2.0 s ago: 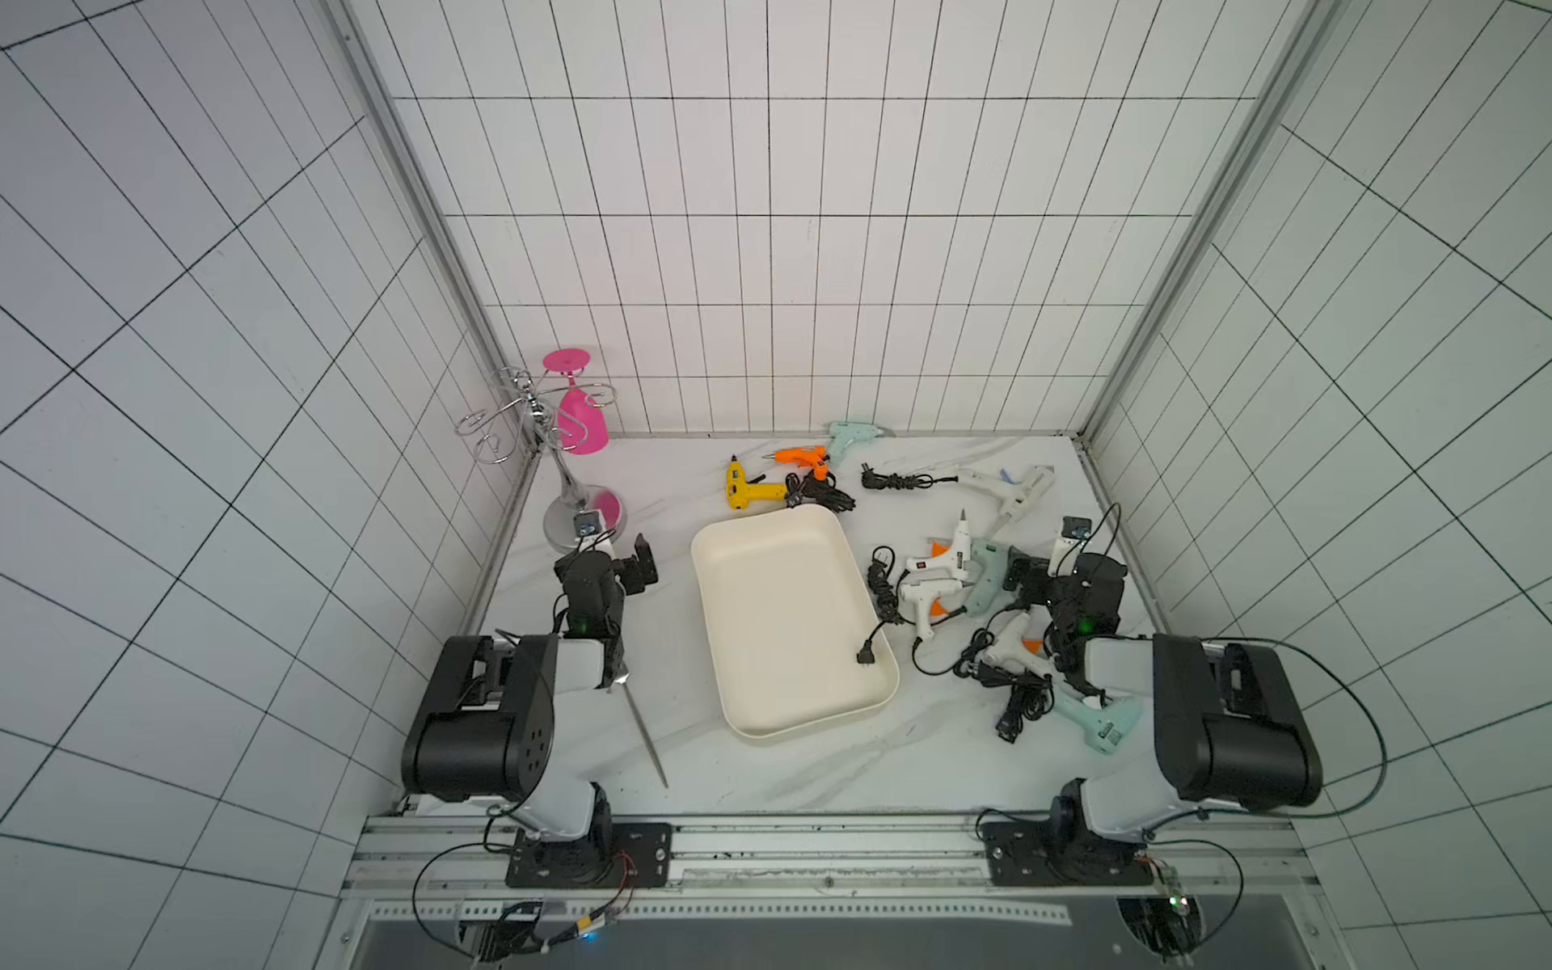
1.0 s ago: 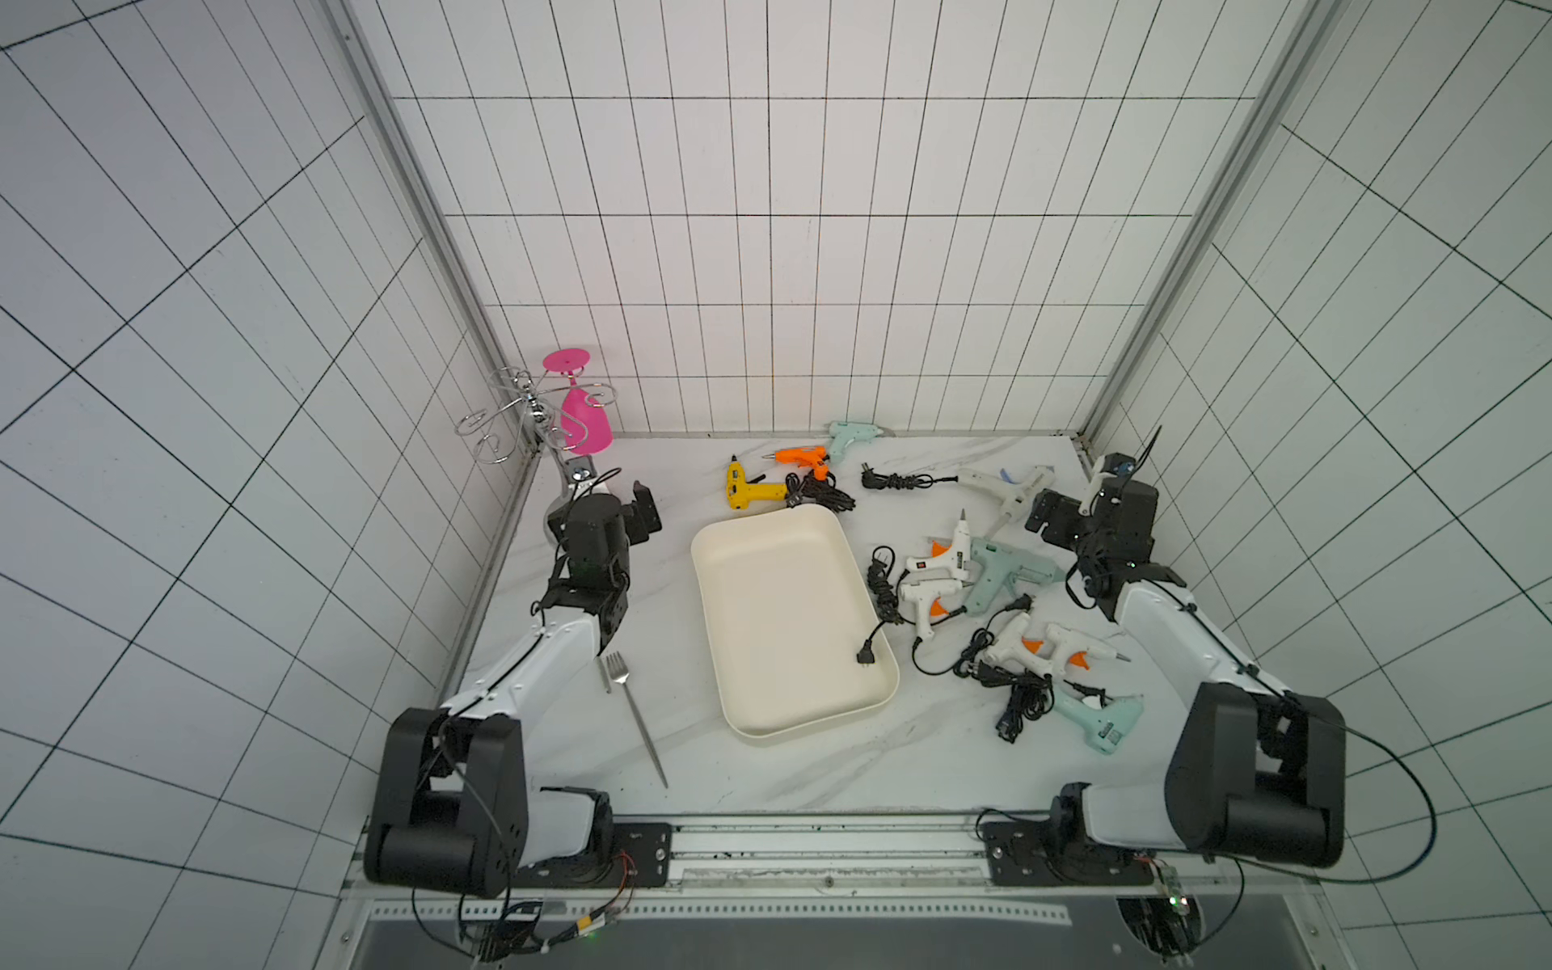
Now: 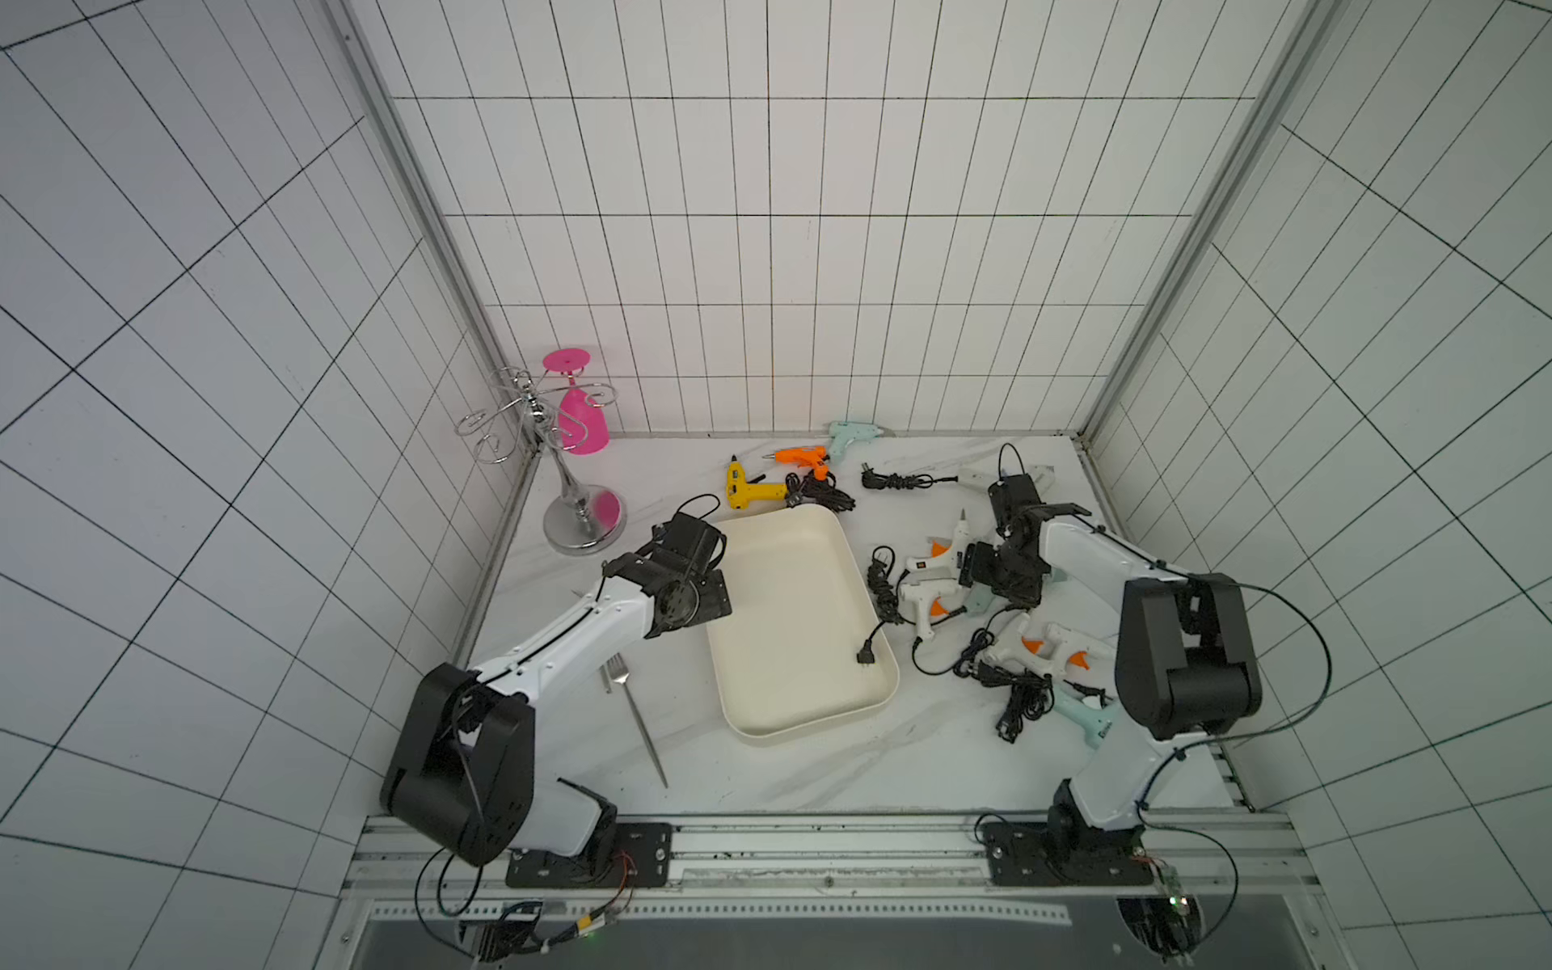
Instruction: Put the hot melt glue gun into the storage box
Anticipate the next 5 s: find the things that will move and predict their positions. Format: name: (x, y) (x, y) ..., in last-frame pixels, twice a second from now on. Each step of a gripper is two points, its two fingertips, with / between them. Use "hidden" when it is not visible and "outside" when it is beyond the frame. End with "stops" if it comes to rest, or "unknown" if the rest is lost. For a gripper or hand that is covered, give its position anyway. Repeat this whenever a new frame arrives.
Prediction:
large mint glue gun: (1006, 572) (1011, 572) (1003, 534) (994, 496) (959, 473) (912, 477) (906, 468) (900, 463) (866, 424) (804, 426) (778, 529)
robot's left gripper: (665, 616)/(716, 601) (681, 599)/(703, 595) (680, 569)/(702, 568) (689, 514)/(739, 512) (793, 495)/(840, 502) (836, 487)/(881, 498) (843, 486)/(884, 498) (869, 484)/(886, 491) (830, 456)/(845, 459) (763, 402)/(777, 405) (752, 531)/(767, 531)
robot's right gripper: (967, 584)/(1011, 598) (974, 592)/(1003, 600) (997, 573)/(1019, 578) (1021, 543)/(1046, 547) (942, 509)/(967, 507) (897, 520)/(922, 511) (898, 525)/(923, 515) (890, 530)/(914, 519) (937, 498)/(1014, 480) (952, 521)/(1026, 512) (939, 541)/(1009, 533)

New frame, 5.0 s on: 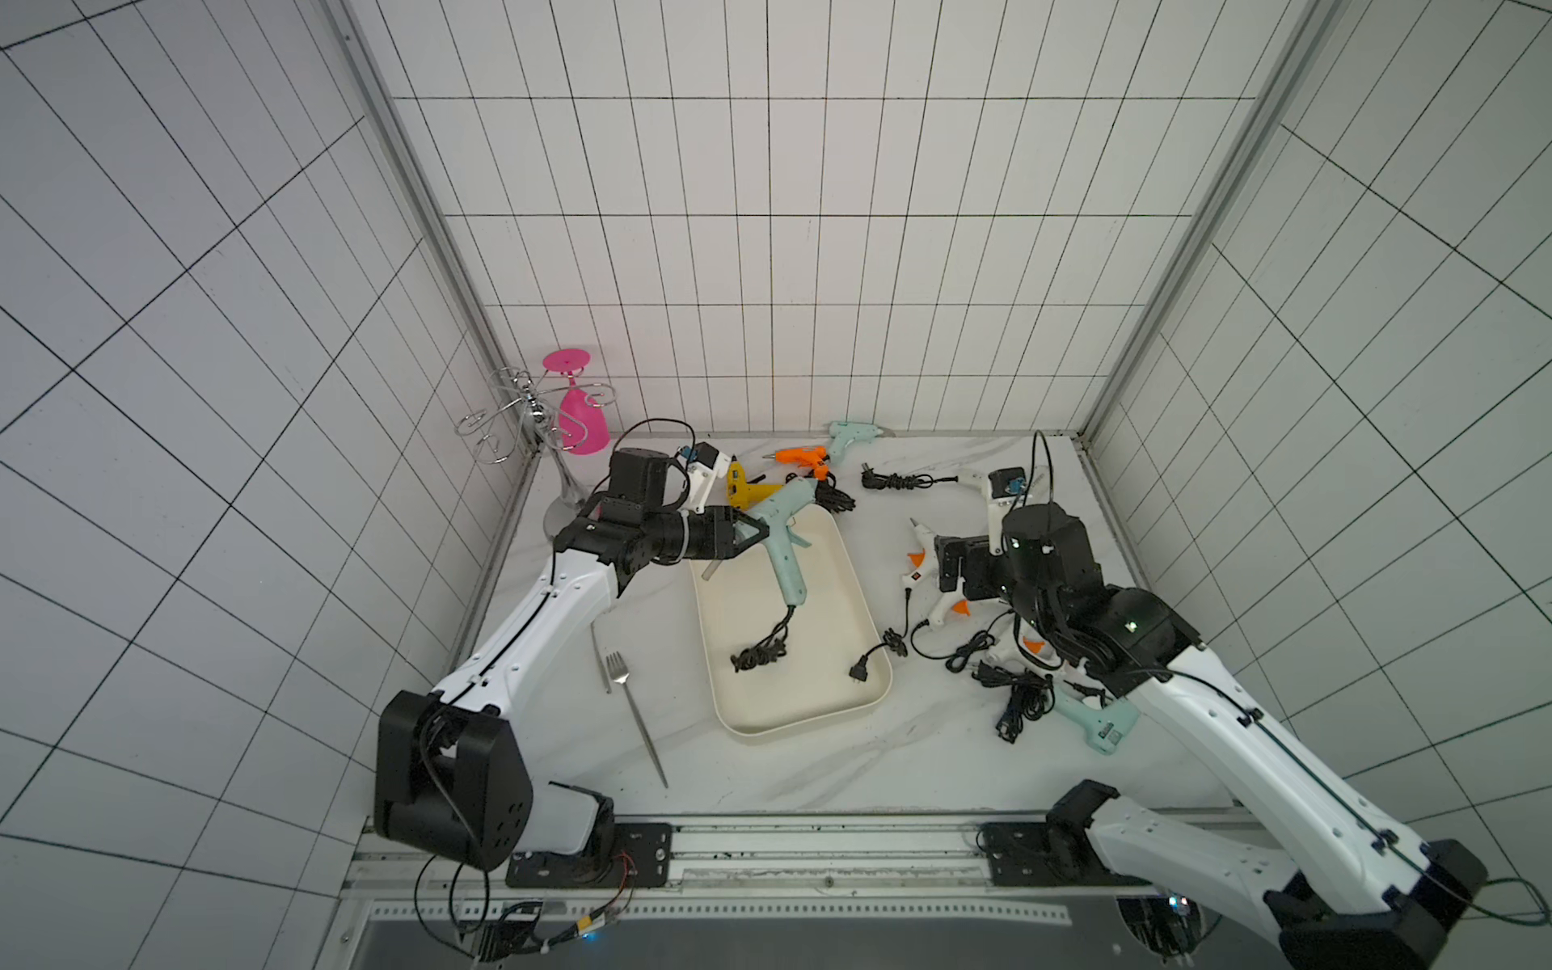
cream storage box: (788, 621) (788, 621) (788, 621) (790, 612) (789, 607) (788, 606) (787, 606) (782, 600) (775, 595) stops
large mint glue gun: (778, 529) (771, 584) (771, 587) (762, 564) (755, 567) (754, 569) (754, 572) (752, 566) (750, 559) stops
robot's left gripper: (752, 531)/(767, 531) (746, 582)/(762, 579) (743, 584)/(760, 581) (741, 562)/(759, 558) (699, 554)/(738, 548) (751, 550)/(792, 546) (770, 607)/(805, 597) (744, 586)/(775, 580) (740, 559)/(767, 565) (733, 549)/(762, 559) (747, 535)/(789, 542)
robot's right gripper: (939, 541)/(1009, 533) (917, 557)/(983, 548) (915, 560)/(979, 554) (911, 563)/(974, 557) (899, 575)/(959, 567) (908, 571)/(969, 565) (861, 594)/(905, 585) (862, 615)/(883, 609) (858, 621)/(872, 617) (855, 627)/(885, 619) (921, 546)/(973, 550)

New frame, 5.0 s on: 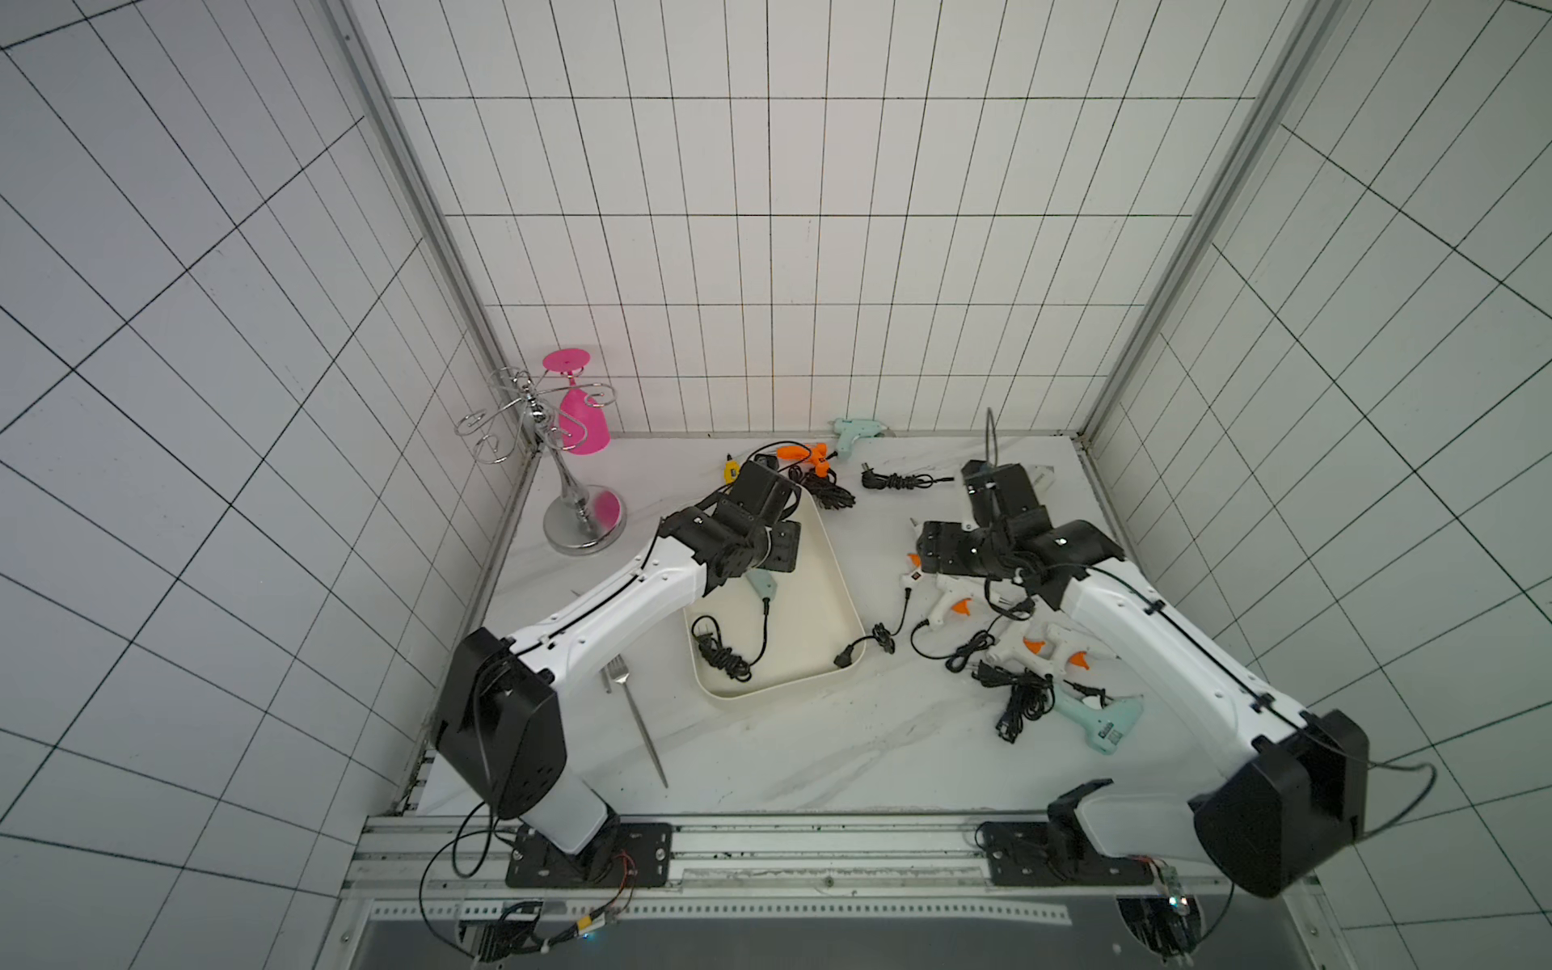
second large mint glue gun: (1099, 718) (1099, 718) (1088, 690) (1078, 663) (1067, 635) stops
white glue gun with orange trigger: (958, 597) (958, 597) (953, 593) (948, 588) (943, 584) (935, 577) stops
white glue gun with orange trigger: (1033, 638) (1033, 638) (1025, 622) (1017, 607) (1009, 592) (1002, 587) stops
white glue gun with orange trigger: (1082, 652) (1082, 652) (1071, 635) (1061, 618) (1050, 601) stops
robot's left gripper: (747, 535)/(789, 542) (797, 593)/(838, 609) (790, 590)/(831, 612) (772, 583)/(814, 603) (766, 598)/(806, 614) (776, 603)/(814, 618) (777, 605)/(815, 621) (774, 606)/(812, 620) (776, 610)/(813, 623) (779, 605)/(816, 619) (844, 582)/(882, 616)
robot's right gripper: (921, 546)/(973, 550) (1051, 626)/(1102, 665) (1071, 693)/(1112, 742) (1055, 710)/(1091, 755) (1025, 646)/(1063, 678) (1054, 617)/(1100, 648) (1059, 622)/(1102, 649) (1067, 615)/(1102, 642) (1067, 620)/(1093, 640) (1068, 617)/(1086, 631) (1078, 607)/(1098, 622)

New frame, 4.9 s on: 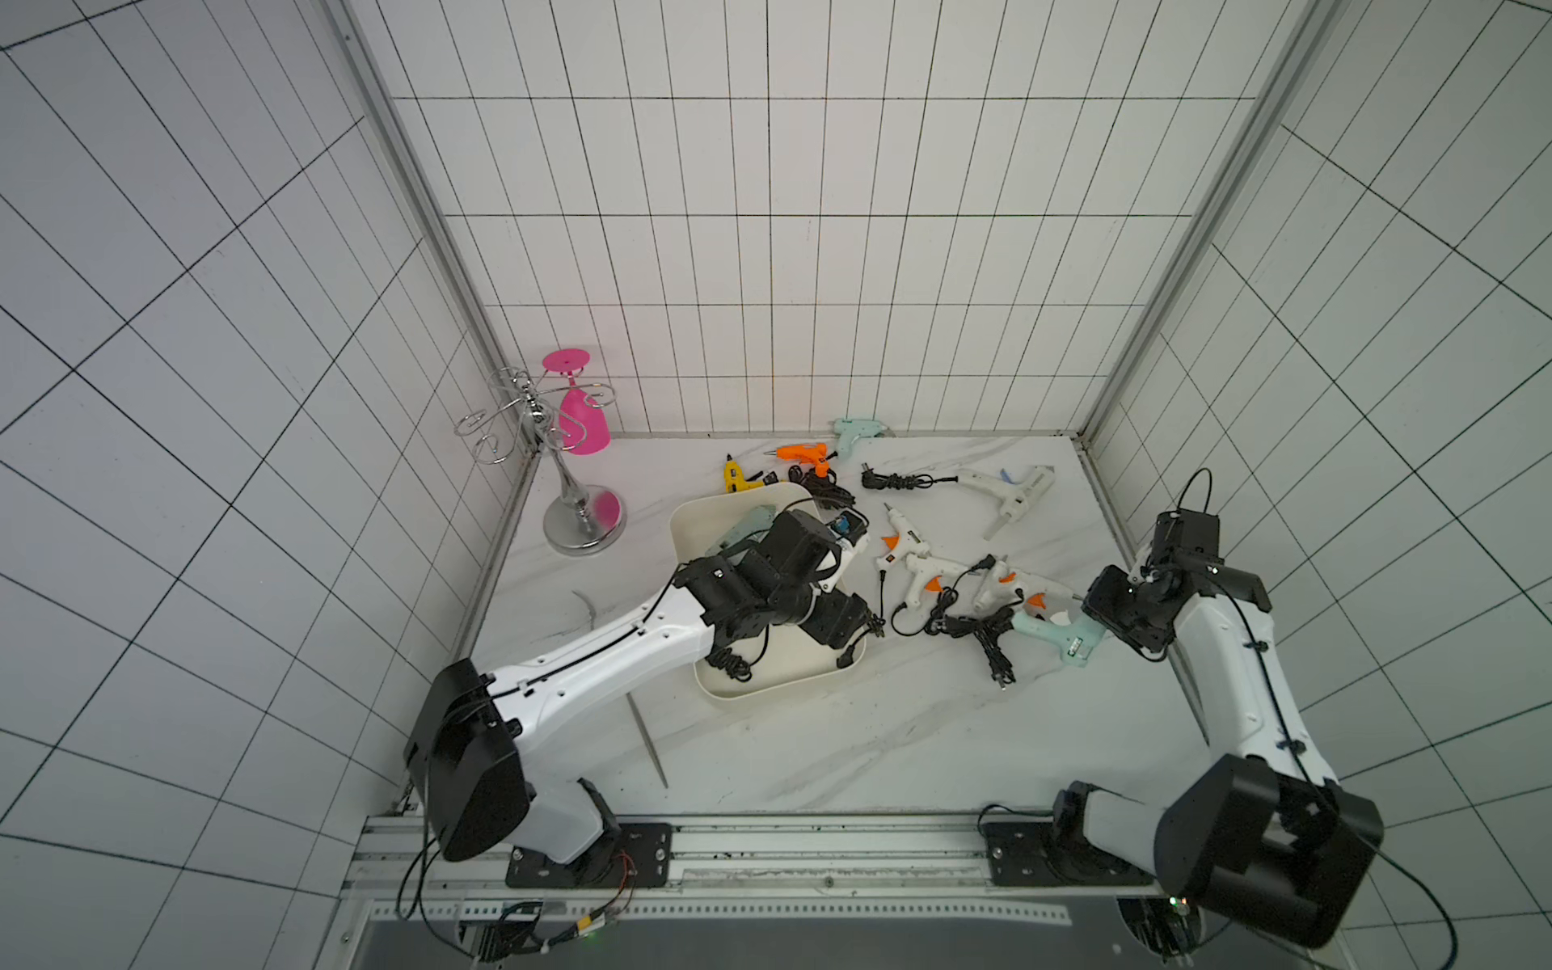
second large mint glue gun: (1062, 633) (1043, 630) (1024, 627) (1003, 627) (986, 632) (974, 630) (936, 606) (898, 582) (888, 581) (880, 580) (855, 562)
robot's left gripper: (828, 587)/(866, 615) (915, 602)/(940, 656) (948, 599)/(960, 650) (945, 603)/(950, 649) (929, 614)/(930, 627) (933, 625)/(934, 641) (919, 602)/(926, 618) (913, 625)/(913, 628) (909, 637)/(909, 636) (900, 639)/(899, 638) (814, 540)/(856, 558)
robot's right gripper: (1084, 607)/(1104, 622) (1042, 603)/(1059, 618) (1003, 604)/(1020, 617) (995, 602)/(1011, 615) (985, 612)/(1002, 623) (976, 590)/(1009, 613) (1009, 525)/(1043, 542) (938, 549)/(977, 517) (889, 571)/(922, 522) (899, 557)/(912, 535) (910, 551)/(927, 531)

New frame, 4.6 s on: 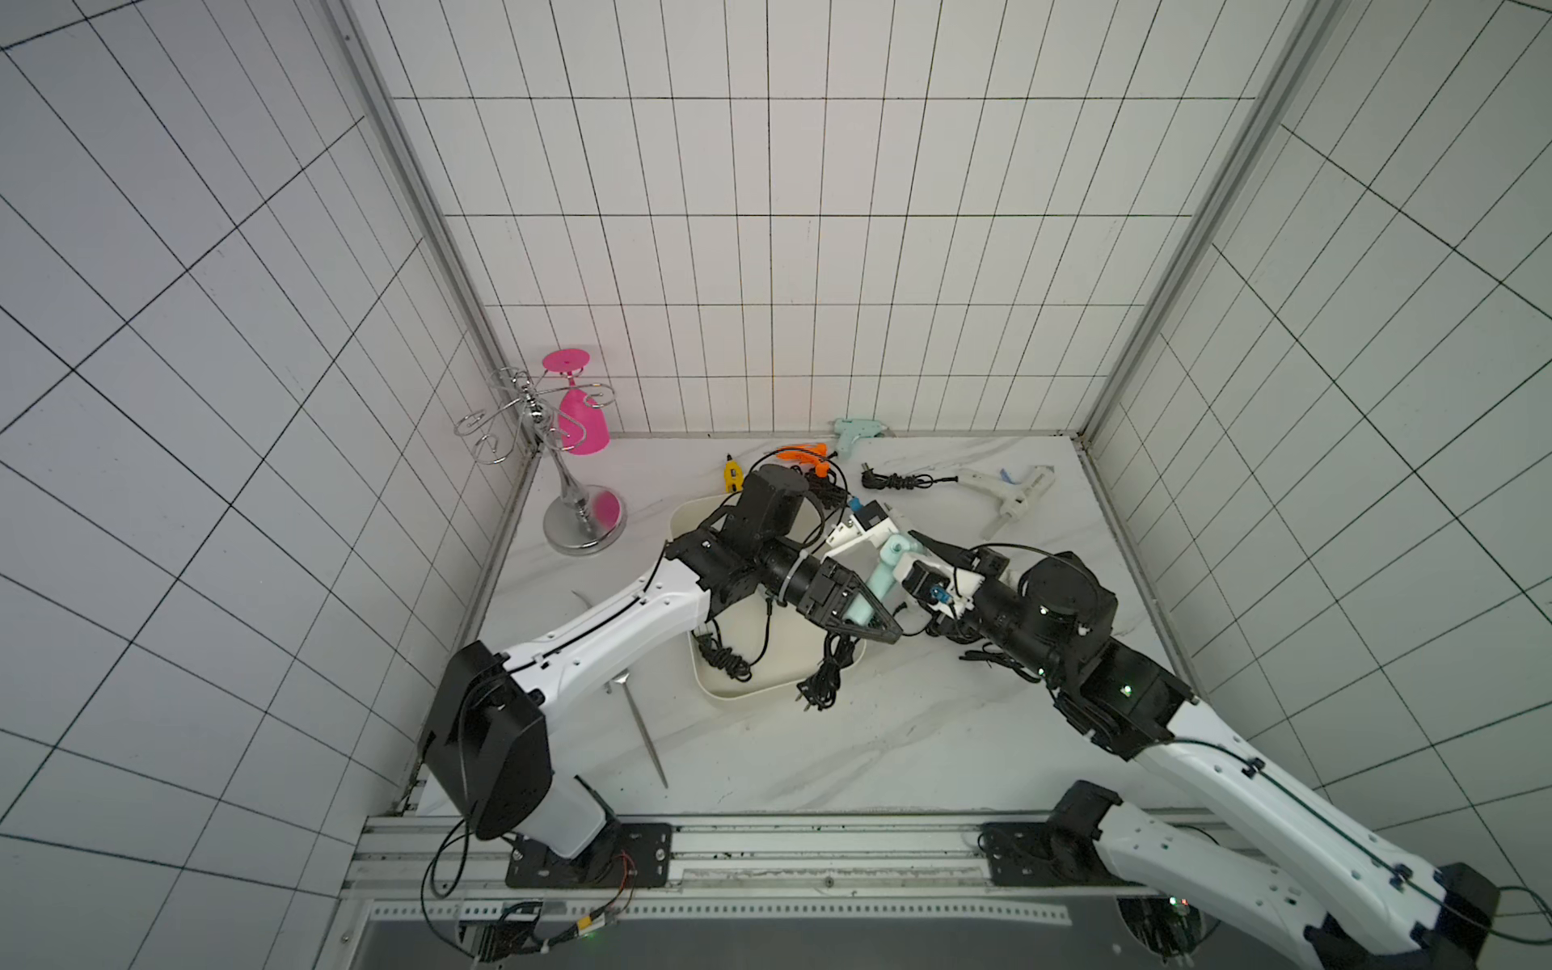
cream storage box: (766, 592) (766, 592) (766, 592) (766, 592) (766, 592) (766, 592) (766, 592) (766, 592) (766, 600) (766, 621) (764, 630)
large mint glue gun: (744, 550) (744, 550) (744, 550) (744, 550) (744, 550) (744, 550) (744, 550) (744, 550) (749, 558) (761, 576) (764, 582)
second large mint glue gun: (878, 580) (849, 558) (820, 536) (785, 577) (758, 603) (737, 608) (728, 606) (728, 604) (728, 612) (730, 631) (730, 639)
robot's left gripper: (897, 634)/(898, 633) (776, 523)/(827, 541) (622, 541)/(691, 536) (598, 560)/(663, 546) (604, 582)/(666, 566) (609, 589)/(670, 572) (616, 595)/(675, 579) (638, 591)/(690, 576) (683, 597)/(702, 593) (690, 613)/(691, 613) (688, 623)/(689, 623)
robot's right gripper: (895, 559)/(909, 537) (906, 552)/(921, 533) (852, 532)/(858, 512) (820, 562)/(816, 542) (784, 584)/(776, 566) (749, 594)/(737, 563) (771, 567)/(771, 532) (884, 451)/(916, 437) (903, 450)/(930, 454) (831, 451)/(857, 450) (828, 468)/(849, 466)

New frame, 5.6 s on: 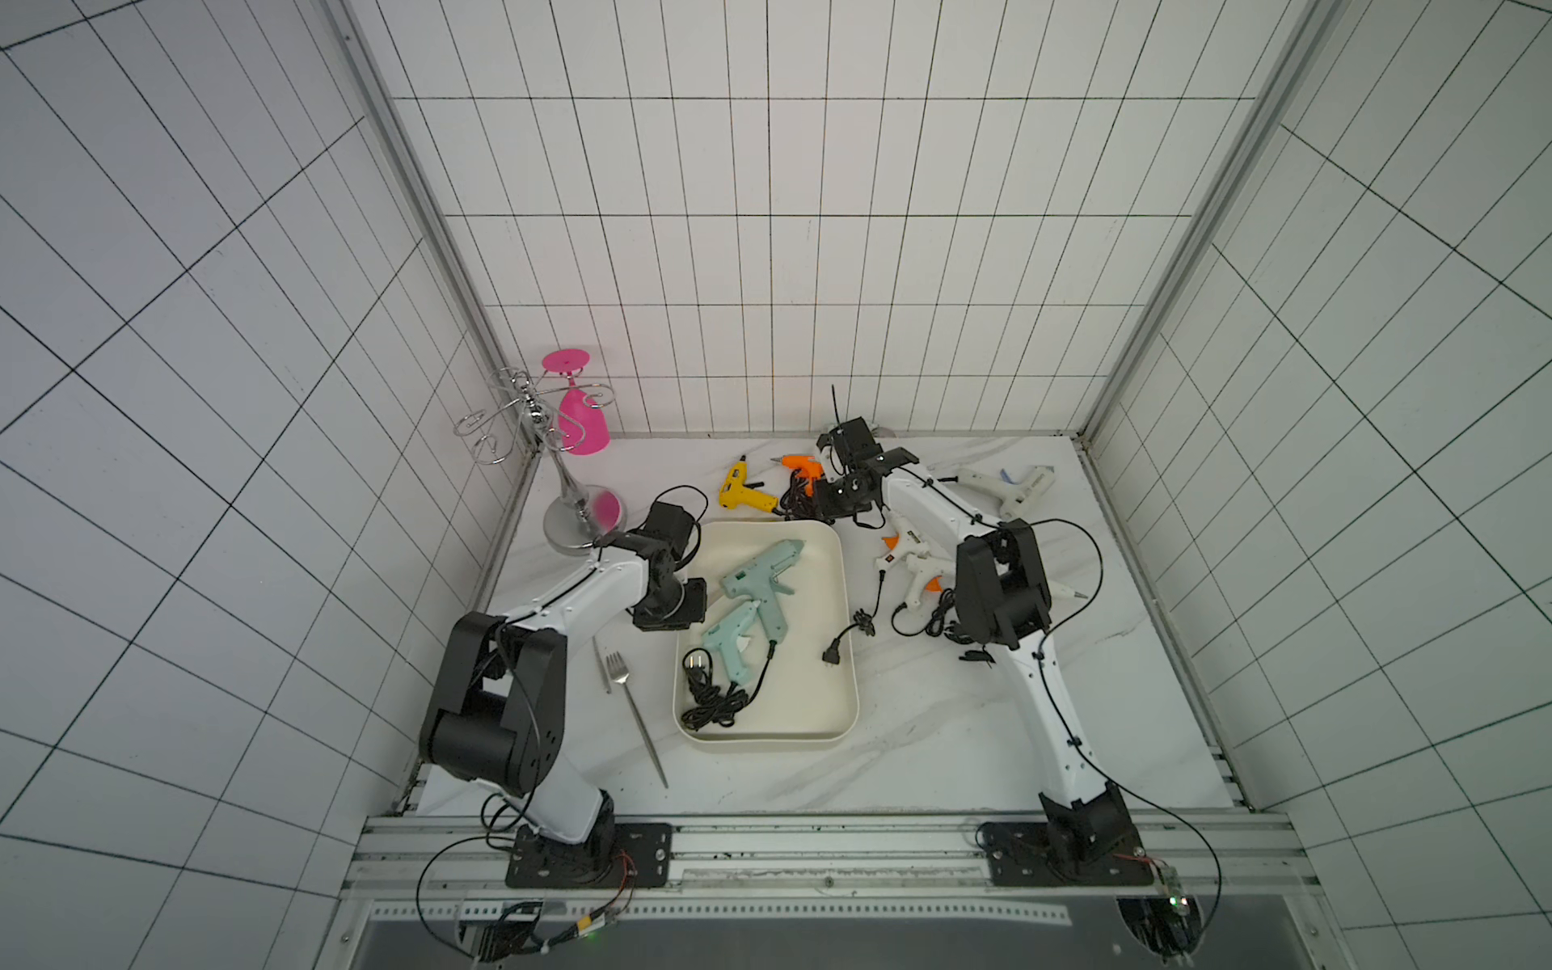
orange glue gun: (803, 470) (805, 472) (806, 474) (794, 473) (767, 468) (773, 470) (789, 477) (821, 494) (854, 512) (858, 519) hidden
white glue gun with orange trigger: (931, 575) (931, 575) (931, 575) (931, 575) (931, 575) (931, 575) (932, 581) (935, 596) (938, 611) (938, 611) hidden
robot's left gripper: (688, 623)/(689, 623) (686, 624)/(688, 624) (687, 625)/(688, 624) (687, 625)/(688, 624) (688, 624)/(689, 624) (688, 624)/(689, 624) (666, 620)/(668, 620) (666, 620)/(667, 620) (677, 622)/(679, 622) (689, 640)/(690, 640) (700, 661)/(706, 660)
robot's right gripper: (816, 508)/(818, 508) (818, 461)/(844, 458) (831, 471)/(859, 474) (808, 485)/(835, 485) (783, 490)/(814, 487) (794, 512)/(804, 510) (875, 518)/(877, 518) (904, 544)/(911, 543) (847, 470)/(871, 466) (784, 502)/(816, 495) (755, 498)/(790, 490)

